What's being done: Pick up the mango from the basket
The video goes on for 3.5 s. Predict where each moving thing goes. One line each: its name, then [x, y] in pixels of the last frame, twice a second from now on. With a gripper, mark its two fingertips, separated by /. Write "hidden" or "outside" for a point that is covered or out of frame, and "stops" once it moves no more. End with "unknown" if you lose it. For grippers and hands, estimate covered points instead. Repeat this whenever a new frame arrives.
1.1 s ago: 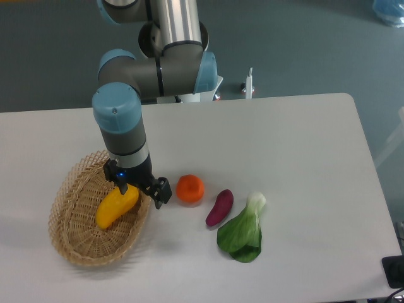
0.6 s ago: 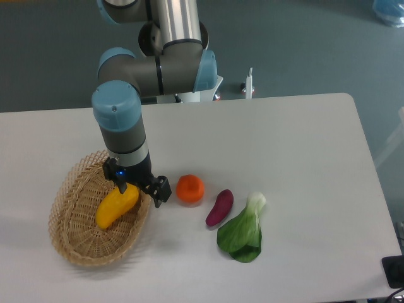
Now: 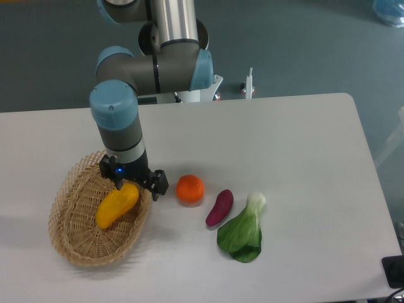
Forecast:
yellow mango: [117, 206] [117, 206] [116, 206] [116, 206] [119, 207] [156, 196] [217, 172] [252, 158]
gripper: [155, 196]/[122, 187] [137, 197]/[107, 185] [132, 204]/[103, 191] [127, 205]/[109, 197] [123, 204]/[110, 199] [159, 197]/[143, 193] [240, 162]/[224, 156] [268, 153]/[252, 147]

